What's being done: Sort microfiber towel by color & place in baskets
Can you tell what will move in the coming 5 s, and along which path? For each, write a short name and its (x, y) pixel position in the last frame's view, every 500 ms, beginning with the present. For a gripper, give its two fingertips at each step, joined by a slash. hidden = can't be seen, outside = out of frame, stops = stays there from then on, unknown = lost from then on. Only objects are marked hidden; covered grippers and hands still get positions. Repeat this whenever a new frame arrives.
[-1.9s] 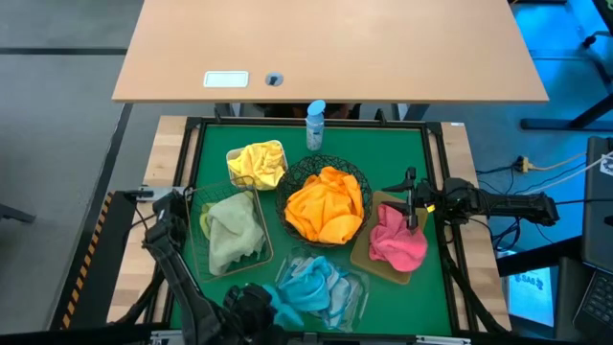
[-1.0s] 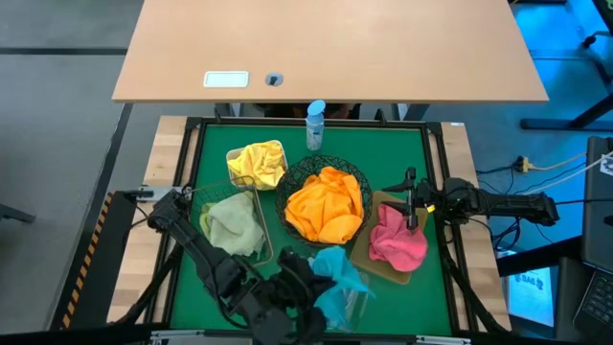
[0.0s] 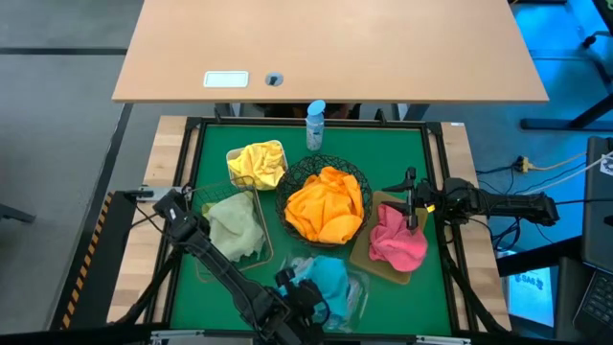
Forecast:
blue microfiber towel: (324, 285) (318, 284) (313, 282) stops
robot's left gripper: (316, 299)/(316, 299) (310, 294)/(310, 294) (303, 285)/(303, 285) (311, 288)/(314, 294) (314, 291)/(317, 299) (326, 269)/(327, 278) (341, 215)/(340, 226) (331, 188)/(328, 200) (304, 185)/(299, 196) (264, 193)/(261, 203) (248, 195)/(246, 204)

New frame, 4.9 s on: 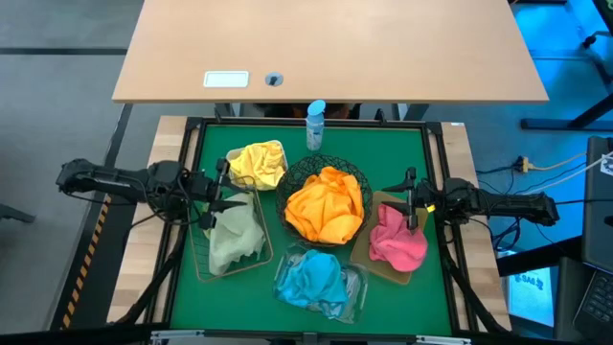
robot's left gripper: (249, 194)/(247, 203) (244, 198)/(241, 207) (236, 195)/(235, 204) (232, 193)/(231, 202) (238, 197)/(237, 206) stops

